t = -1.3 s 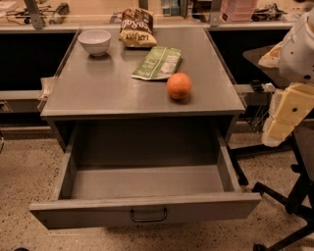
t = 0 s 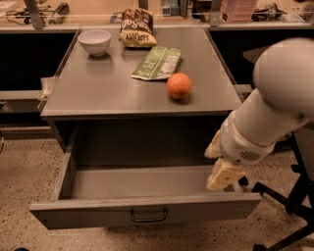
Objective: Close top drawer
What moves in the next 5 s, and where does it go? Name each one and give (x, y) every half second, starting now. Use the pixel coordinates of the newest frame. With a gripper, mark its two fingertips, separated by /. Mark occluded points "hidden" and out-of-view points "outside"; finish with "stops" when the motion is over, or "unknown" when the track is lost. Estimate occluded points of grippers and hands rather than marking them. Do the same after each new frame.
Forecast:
gray top drawer with black handle: (146, 174) (146, 174) (146, 174) (146, 174) (146, 172) (146, 168) (146, 162) (146, 158) stops
robot gripper with yellow fingers: (206, 155)/(209, 188) (203, 194)/(204, 205) (196, 217)/(197, 221) (189, 219)/(190, 223) (186, 219)/(187, 223) (185, 212)/(187, 227) (186, 195)/(192, 241) (185, 189)/(192, 247) (186, 202)/(189, 229) (187, 207)/(188, 211) (185, 198)/(186, 201)

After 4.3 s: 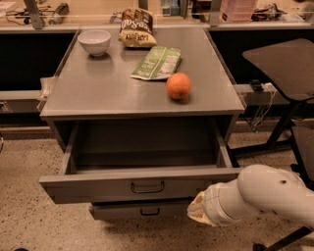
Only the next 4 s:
gray top drawer with black handle: (146, 158) (145, 157) (144, 157) (145, 154) (146, 151) (146, 149) (146, 148) (146, 146) (145, 143)
robot gripper with yellow fingers: (188, 210)/(188, 215) (186, 201)/(186, 205) (184, 191)/(184, 195) (183, 188)/(184, 191) (184, 187)/(184, 190) (182, 183)/(182, 186) (180, 178)/(180, 181) (179, 173)/(177, 180) (180, 165)/(173, 186)

